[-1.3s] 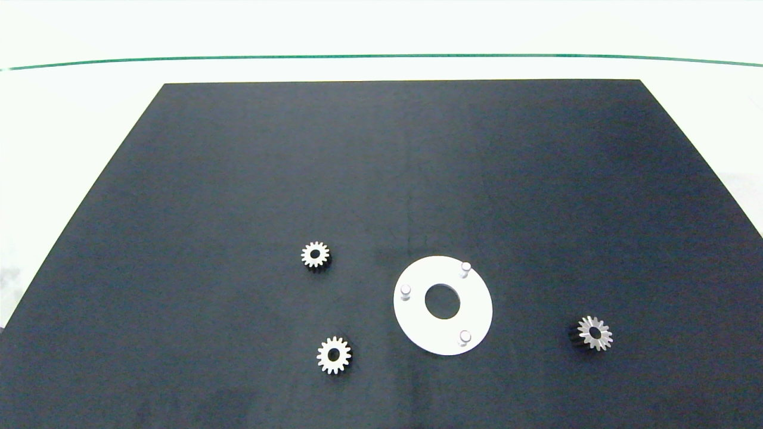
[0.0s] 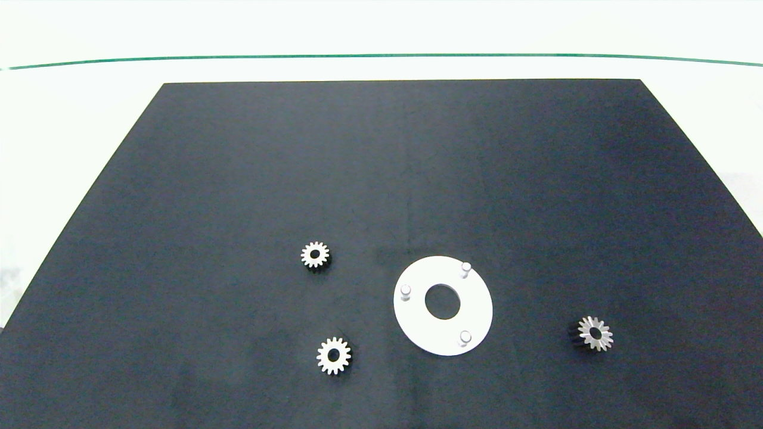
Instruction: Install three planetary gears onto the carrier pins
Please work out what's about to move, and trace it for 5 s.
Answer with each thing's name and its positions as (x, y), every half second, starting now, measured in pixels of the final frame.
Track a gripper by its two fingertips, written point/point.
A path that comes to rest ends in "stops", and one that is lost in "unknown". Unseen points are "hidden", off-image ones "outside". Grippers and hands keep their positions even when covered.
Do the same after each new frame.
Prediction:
robot's right gripper: outside (693, 382)/(758, 331) (611, 367)/(658, 316) (586, 359)/(631, 313) (571, 354)/(614, 311) (566, 350)/(604, 313) (568, 348)/(599, 318) (570, 343)/(594, 319) (571, 336)/(589, 319) (575, 334)/(586, 324) (579, 332)/(584, 328)

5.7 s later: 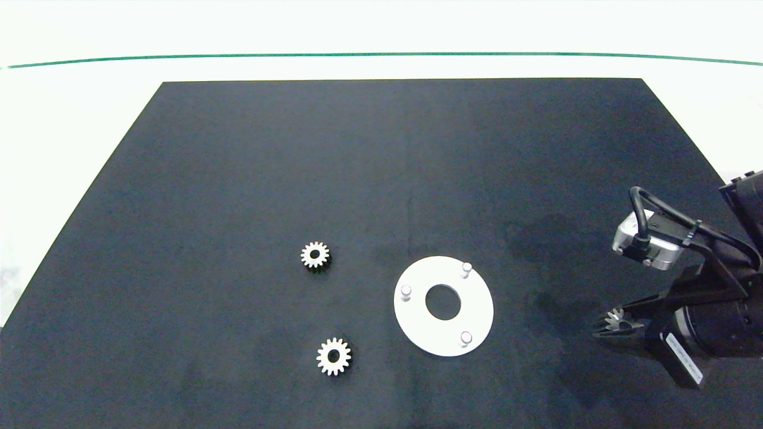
small silver gear: (619, 322) (561, 311) (523, 320) (502, 328) (483, 331) (476, 334) (470, 334) (466, 335) stops
robot's right gripper: (603, 322)/(608, 315) (546, 306)/(552, 299) (511, 321)/(516, 314) (494, 325)/(499, 317) (477, 329)/(482, 321) (469, 332)/(474, 325) (461, 332)/(465, 324) (458, 333)/(463, 325) (454, 332)/(459, 324) (436, 362)/(479, 299) (484, 326)/(540, 261)

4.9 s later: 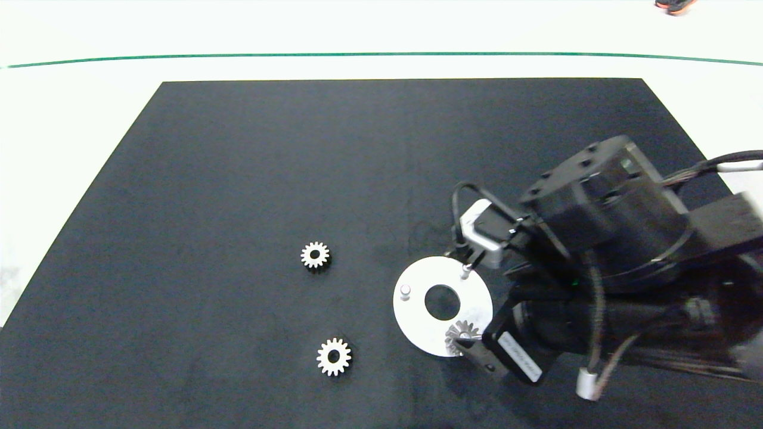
robot's left gripper: outside outside (82, 394)/outside (184, 348)/(239, 413) (252, 332)/(304, 398) (294, 331)/(342, 397) (308, 331)/(352, 391) (320, 335)/(357, 382) (326, 336)/(355, 374) (329, 338)/(351, 367) (327, 324)/(343, 343)
robot's right gripper: (450, 342)/(498, 278) (738, 338)/outside outside stops

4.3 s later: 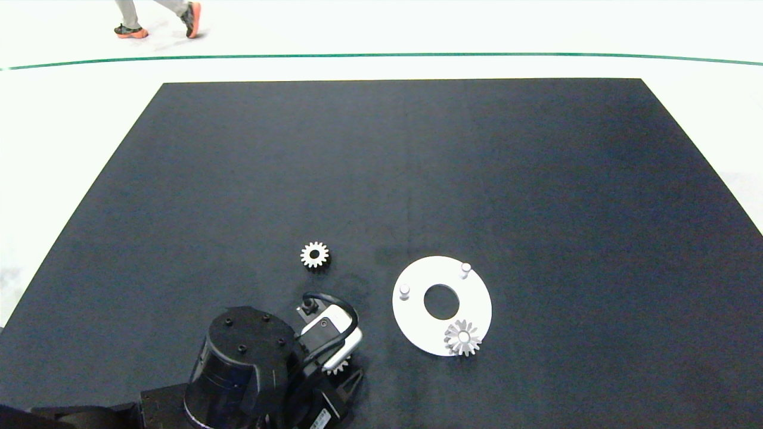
robot's left gripper: (329, 338)/(353, 369) (330, 335)/(348, 357) (335, 337)/(345, 350) (338, 344)/(345, 352) (321, 316)/(368, 376) (321, 312)/(369, 370) (310, 319)/(354, 371) (310, 321)/(347, 364) (314, 326)/(343, 361) (316, 332)/(338, 358) (320, 335)/(334, 352)

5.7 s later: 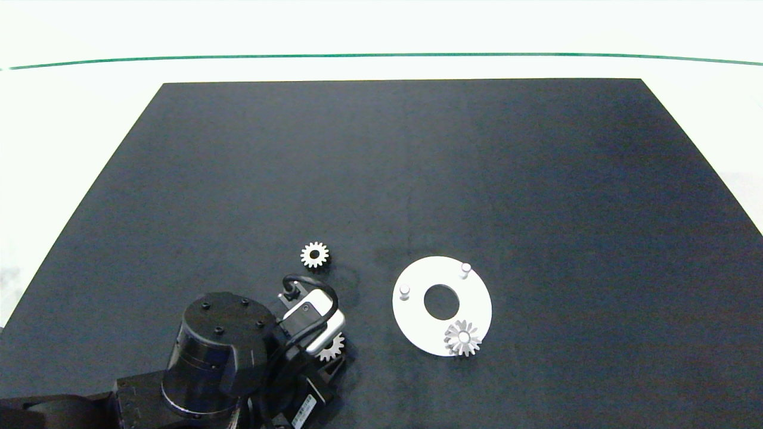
small silver gear: (328, 344) (330, 339) (348, 312) (373, 291) (397, 293) (405, 290) stops
robot's left gripper: (325, 339)/(330, 346) (329, 336)/(332, 340) (342, 304)/(345, 308) (370, 290)/(373, 293) (393, 289)/(396, 293) (401, 286)/(405, 289) stops

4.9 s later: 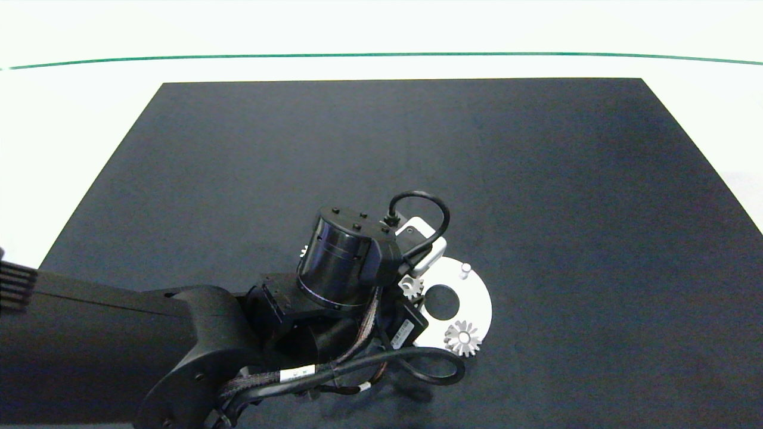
robot's left gripper: (403, 283)/(406, 286) (399, 289)/(402, 292) (377, 266)/(426, 318) (355, 257)/(404, 314) (303, 221)/(355, 269) (287, 218)/(337, 257) (291, 227)/(339, 264) (286, 237)/(329, 271) (289, 242)/(325, 271) (293, 244)/(322, 267) (296, 247)/(318, 264)

